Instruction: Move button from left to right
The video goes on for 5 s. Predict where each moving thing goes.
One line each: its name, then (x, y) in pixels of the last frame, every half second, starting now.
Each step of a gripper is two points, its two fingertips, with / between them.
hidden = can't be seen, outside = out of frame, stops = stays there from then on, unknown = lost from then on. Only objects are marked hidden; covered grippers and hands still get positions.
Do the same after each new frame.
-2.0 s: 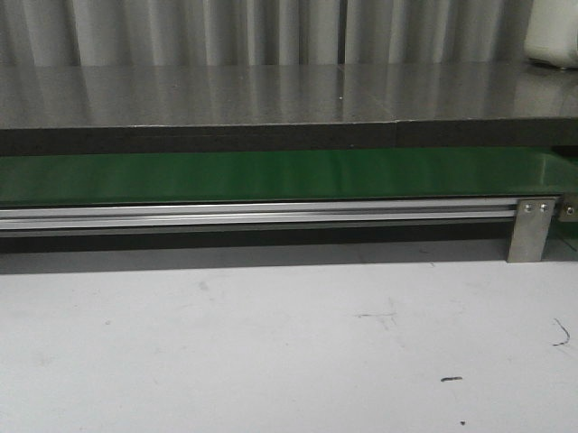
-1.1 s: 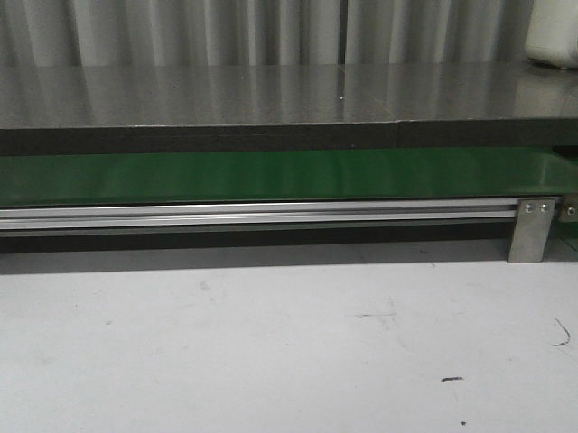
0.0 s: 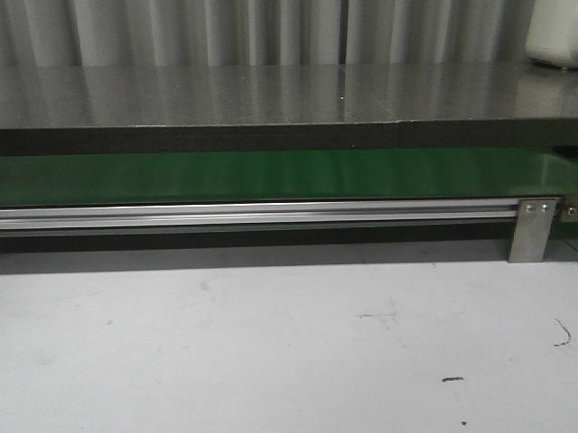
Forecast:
black push button with orange cap: hidden hidden hidden hidden hidden (10, 168) (39, 168) (77, 167) (115, 167) (152, 166) (188, 165)

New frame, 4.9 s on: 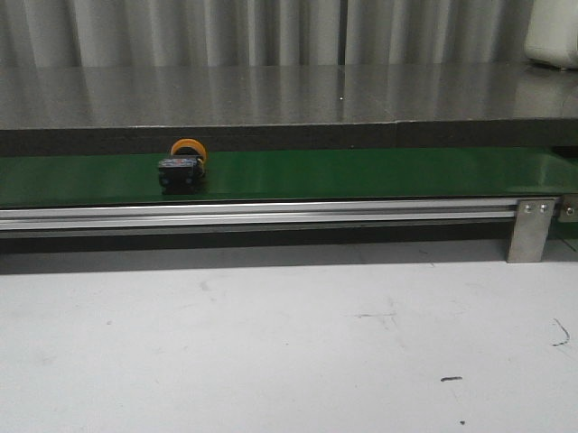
black push button with orange cap: (182, 165) (220, 165) (257, 164) (295, 163) (330, 162) (365, 162) (400, 161) (435, 160) (471, 159) (503, 158) (503, 160)
right gripper: outside outside outside outside outside outside outside outside (503, 105)/(576, 107) (468, 156)/(539, 159) (481, 168)/(526, 167)

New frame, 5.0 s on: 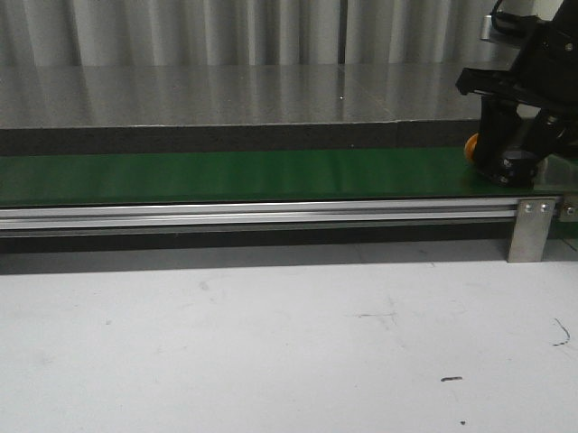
black push button with orange cap: (503, 160) (510, 122) (526, 80) hidden hidden hidden hidden hidden hidden hidden hidden
right gripper: (481, 169)/(526, 167) (490, 133)/(534, 129) (505, 94)/(549, 88) outside outside outside outside outside outside outside outside

